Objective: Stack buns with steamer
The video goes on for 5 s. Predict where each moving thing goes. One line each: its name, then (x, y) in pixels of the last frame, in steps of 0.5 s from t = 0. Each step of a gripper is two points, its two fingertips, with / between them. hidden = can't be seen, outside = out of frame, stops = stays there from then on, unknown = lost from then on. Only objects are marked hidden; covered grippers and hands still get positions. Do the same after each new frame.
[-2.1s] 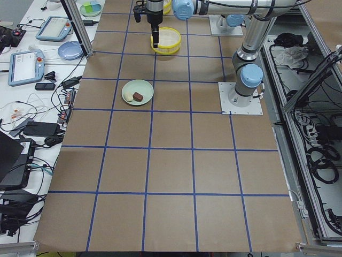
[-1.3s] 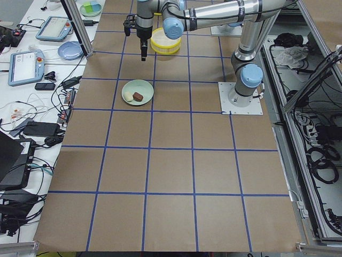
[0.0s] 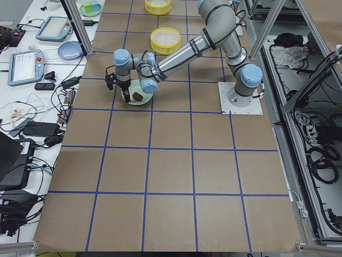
white bun: (128, 97) (128, 97) (127, 97) (129, 89) (132, 71) (142, 58) (154, 47) (162, 39) (162, 41) hidden hidden
yellow steamer basket: (158, 6) (158, 6) (158, 6) (159, 6) (160, 6) (160, 5) (161, 4) (162, 3) (163, 4) (164, 11) (164, 19)
robot's left gripper: (128, 102)/(124, 91) (133, 103)/(130, 92) (132, 101)/(130, 95) (130, 94)/(130, 93) (134, 76)/(134, 74) (148, 51)/(148, 50) (162, 40)/(161, 39) (167, 38)/(165, 35) (164, 38)/(161, 29) (146, 50)/(144, 39) (139, 80)/(137, 69)
robot's right gripper: outside outside outside outside outside outside outside outside outside outside (166, 8)/(166, 8)

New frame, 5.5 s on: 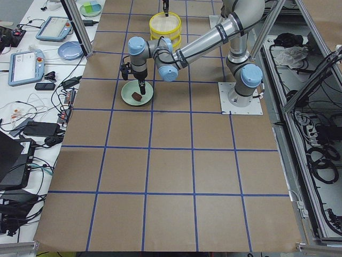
brown bun: (137, 97) (137, 97) (137, 97) (137, 97) (136, 97) (136, 96) (137, 89) (137, 83) (138, 80) (140, 73) (146, 57)
robot's left gripper: (144, 94)/(142, 82) (139, 99)/(138, 87) (140, 101)/(139, 89) (139, 100)/(137, 89) (139, 101)/(138, 91) (139, 98)/(139, 95) (138, 93)/(138, 92) (139, 84)/(139, 83) (140, 81)/(140, 79) (142, 78)/(141, 76) (148, 59)/(148, 58)
robot's right gripper: (168, 17)/(168, 17) (168, 21)/(168, 21) (168, 23)/(168, 22) (168, 24)/(168, 23) (167, 25)/(167, 24) (166, 24)/(166, 24) (167, 25)/(167, 24) (167, 24)/(167, 24) (167, 26)/(167, 23) (162, 23)/(164, 16) (160, 5)/outside

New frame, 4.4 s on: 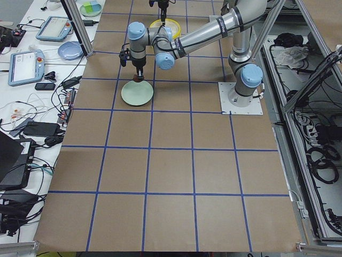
brown bun: (138, 78) (144, 61) (151, 51) (157, 45) (164, 38) (168, 35) stops
robot's left gripper: (141, 80)/(141, 78) (146, 66)/(145, 64) (155, 46)/(155, 44) (164, 30)/(164, 29) (167, 31)/(166, 27) (168, 33)/(165, 23) (162, 33)/(160, 23) (153, 41)/(153, 30) (157, 37)/(156, 26) (156, 42)/(155, 31) (156, 46)/(155, 35)
robot's right gripper: (164, 26)/(166, 19) (159, 12)/(161, 5) outside outside stops

